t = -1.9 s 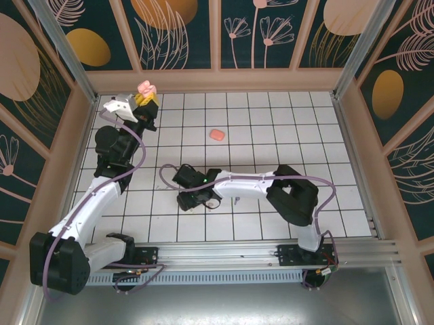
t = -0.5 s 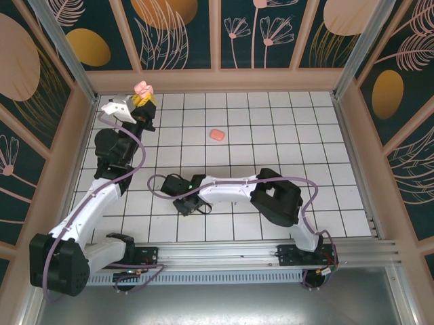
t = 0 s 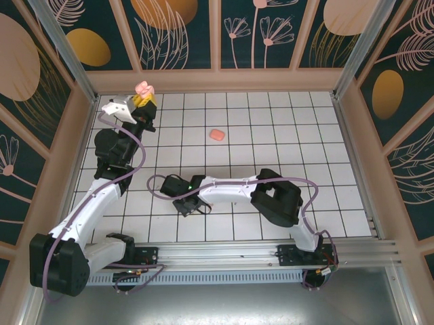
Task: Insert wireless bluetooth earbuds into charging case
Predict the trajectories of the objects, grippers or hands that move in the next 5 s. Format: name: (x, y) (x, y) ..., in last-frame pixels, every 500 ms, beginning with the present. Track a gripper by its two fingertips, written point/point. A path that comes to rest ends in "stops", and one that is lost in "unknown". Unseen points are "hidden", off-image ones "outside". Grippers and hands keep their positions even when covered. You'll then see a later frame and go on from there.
pink round charging case: (144, 90) (155, 90) (175, 105) (186, 110) (194, 110) stops
pink earbud: hidden hidden hidden (202, 93) (203, 102) (199, 105) (196, 108) (196, 109) (196, 110) hidden hidden
robot's left gripper: (145, 93)/(149, 94) (155, 93)/(159, 95) (174, 107)/(178, 110) (186, 112)/(190, 115) (194, 112)/(197, 116) (197, 111)/(200, 115) (199, 112)/(202, 116) (199, 112)/(202, 116) (199, 113)/(202, 116) (199, 114)/(202, 117) (198, 111)/(201, 114)
robot's right gripper: (185, 206)/(188, 204) (201, 158)/(203, 157) (212, 98)/(215, 97) (204, 92)/(206, 90) (205, 99)/(206, 97) (199, 104)/(201, 103) (199, 105)/(200, 103) (198, 106)/(199, 105) (198, 107)/(199, 106) (195, 112)/(198, 108) (191, 111)/(204, 100)

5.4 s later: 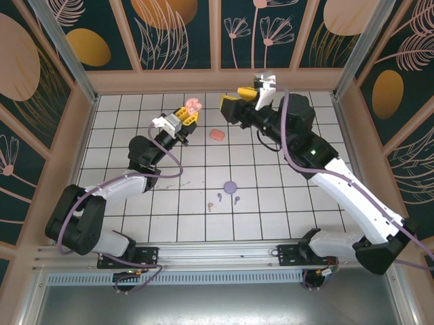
pink round charging case: (193, 106) (184, 106) (176, 108) (172, 112) (169, 113) (168, 112) (168, 112) (168, 113) (169, 111) (174, 108) (184, 111)
pink earbud: (191, 108) (182, 108) (174, 110) (170, 115) (167, 115) (166, 115) (166, 115) (166, 115) (167, 113) (172, 110) (182, 113)
robot's left gripper: (193, 108)/(197, 112) (183, 107)/(187, 110) (178, 111)/(182, 113) (173, 116)/(177, 118) (169, 115)/(173, 117) (169, 115)/(173, 117) (169, 115)/(173, 117) (169, 115)/(173, 117) (170, 115)/(174, 117) (171, 109)/(175, 111) (183, 113)/(187, 116)
robot's right gripper: (222, 96)/(238, 89) (213, 160)/(224, 158) (203, 198)/(213, 198) (202, 203)/(211, 204) (205, 205)/(214, 205) (204, 205)/(213, 205) (206, 205)/(213, 205) (208, 205)/(213, 205) (207, 199)/(210, 199) (218, 164)/(222, 165) (222, 109)/(226, 109)

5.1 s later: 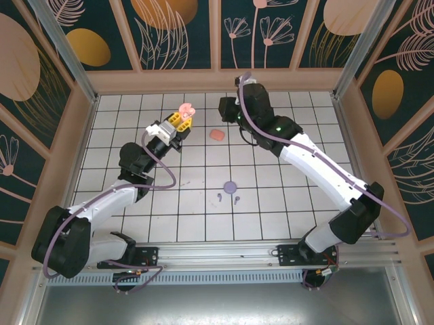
pink round charging case: (186, 111) (200, 112) stops
pink earbud: (184, 113) (197, 114) (200, 114) (200, 114) (200, 114) (200, 114) (200, 114) (200, 114) (200, 114) (199, 112) (197, 111)
pink earbud: hidden hidden hidden hidden hidden hidden hidden (205, 114) (206, 114) (247, 148) (280, 170)
robot's left gripper: (186, 114)/(190, 117) (200, 115)/(203, 119) (202, 115)/(205, 119) (202, 115)/(205, 119) (202, 114)/(205, 118) (202, 115)/(205, 119) (203, 115)/(205, 119) (203, 115)/(205, 118) (203, 114)/(205, 118) (203, 114)/(205, 118) (199, 112)/(203, 116)
robot's right gripper: (223, 100)/(227, 100) (215, 89)/(220, 88) (210, 99)/(214, 98) (206, 104)/(210, 102) (205, 106)/(208, 105) (203, 110)/(206, 108) (203, 108)/(216, 102) (213, 81)/(226, 78) (211, 98)/(219, 97) (211, 106)/(215, 105) (255, 119)/(264, 123)

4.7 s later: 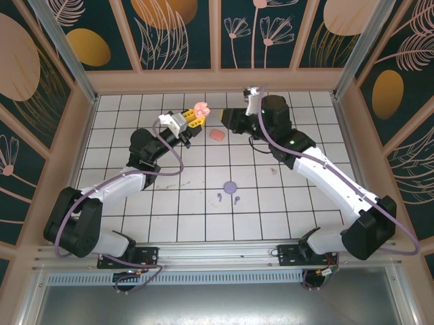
pink earbud: (274, 171) (283, 169) hidden hidden hidden (273, 167) (270, 168) (265, 169) (266, 170) hidden hidden
robot's right gripper: (221, 111)/(226, 111) (271, 127)/(280, 133) (282, 160)/(291, 168) (277, 161)/(285, 169) (262, 154)/(270, 160) (267, 152)/(275, 157) (262, 160)/(271, 164) (258, 155)/(268, 158) (257, 163)/(266, 164) (258, 167)/(266, 167) (260, 167)/(264, 167)

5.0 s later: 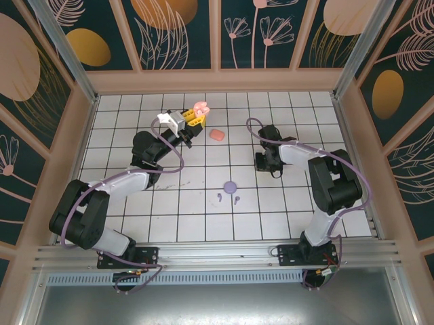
robot's right gripper: (260, 167)/(264, 167) (258, 162)/(260, 162) (249, 108)/(251, 108) (233, 74)/(234, 75) (215, 90)/(216, 90) (208, 100)/(208, 100) (208, 100)/(208, 100) (212, 101)/(213, 101) (213, 100)/(213, 100) (211, 97)/(211, 97) (211, 103)/(211, 104)

